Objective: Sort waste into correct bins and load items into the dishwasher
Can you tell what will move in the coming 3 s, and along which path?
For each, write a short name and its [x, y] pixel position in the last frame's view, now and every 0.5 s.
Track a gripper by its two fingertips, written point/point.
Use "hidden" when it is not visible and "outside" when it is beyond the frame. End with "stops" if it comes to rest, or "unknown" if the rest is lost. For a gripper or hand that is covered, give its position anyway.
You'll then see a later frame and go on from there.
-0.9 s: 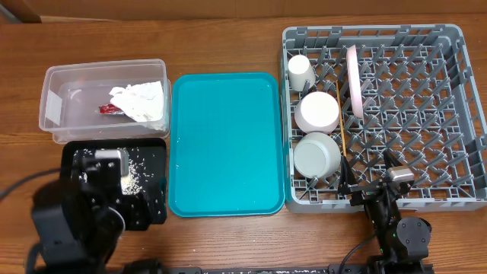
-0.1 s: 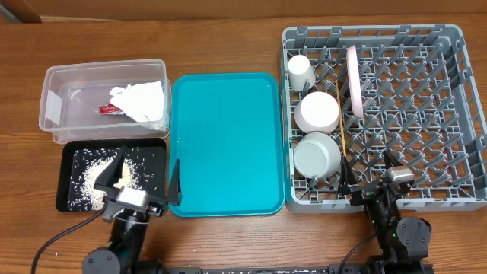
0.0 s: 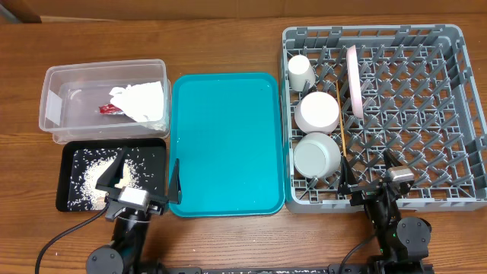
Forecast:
robot's left gripper: [127, 147]/[175, 158] [112, 155]/[157, 152] [117, 164]/[159, 160] [122, 163]/[165, 160] stops

